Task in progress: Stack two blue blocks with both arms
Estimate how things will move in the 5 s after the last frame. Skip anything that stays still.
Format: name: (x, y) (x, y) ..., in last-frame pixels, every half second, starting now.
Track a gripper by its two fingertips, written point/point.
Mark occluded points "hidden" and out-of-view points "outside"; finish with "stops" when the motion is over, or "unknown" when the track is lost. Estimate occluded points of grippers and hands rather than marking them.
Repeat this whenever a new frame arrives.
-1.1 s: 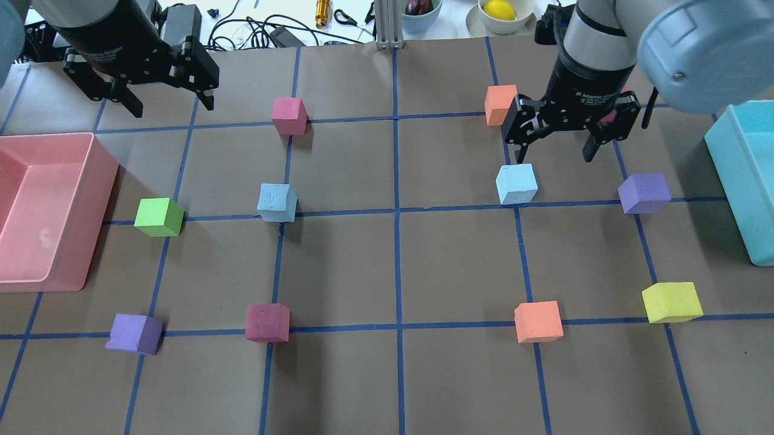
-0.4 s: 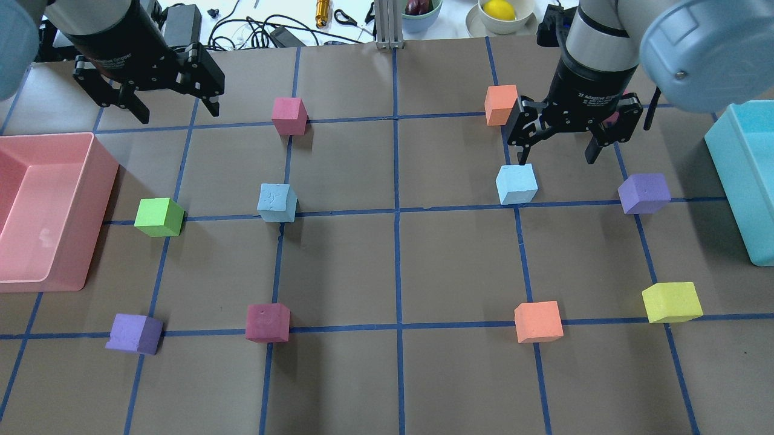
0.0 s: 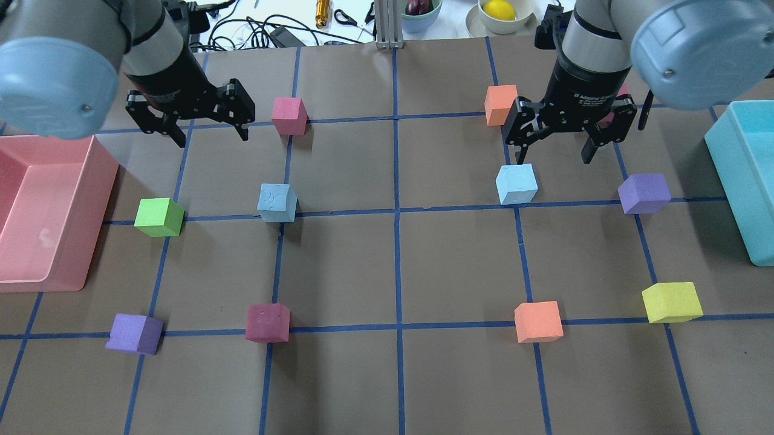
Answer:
light blue block: (516, 184) (516, 184) (516, 184) (516, 184) (516, 184) (518, 185) (503, 164) (455, 151) (415, 158) (404, 169) (403, 172)
robot's left gripper: (187, 144)/(244, 137) (227, 179)/(275, 173) (252, 197)/(296, 192) (255, 199)/(298, 194) (258, 202)/(300, 197) (259, 205)/(301, 201) (259, 205)/(300, 200) (259, 206)/(300, 202) (265, 206)/(293, 203) (267, 204)/(288, 202) (265, 199)/(286, 198)
robot's right gripper: (520, 159)/(581, 158) (504, 139)/(557, 139) (488, 143)/(532, 142) (490, 163)/(532, 161) (497, 174)/(539, 173) (502, 189)/(531, 188) (489, 166)/(516, 166) (440, 148)/(466, 150) (401, 158)/(426, 161) (390, 171)/(416, 173) (387, 173)/(418, 176)

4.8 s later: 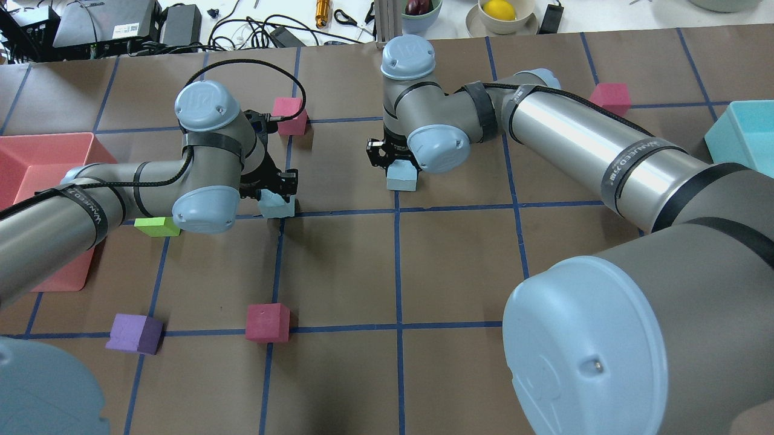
light blue block: (277, 199) (273, 188) (277, 173) (304, 149) (347, 133) (379, 137) (392, 146) (402, 153) stops
robot's left gripper: (265, 201)/(287, 199) (263, 193)/(285, 191) (258, 170)/(281, 168) (293, 151)/(317, 150) (341, 131)/(366, 128) (366, 136)/(391, 133) (382, 144)/(406, 141) (388, 152)/(411, 150) (389, 157)/(412, 155) (388, 155)/(416, 153) (375, 141)/(420, 138)
robot's right gripper: (390, 173)/(415, 175) (383, 171)/(423, 175) (408, 141)/(451, 144) (476, 106)/(527, 112) (510, 103)/(566, 109) (517, 133)/(575, 138) (521, 139)/(581, 144) stops

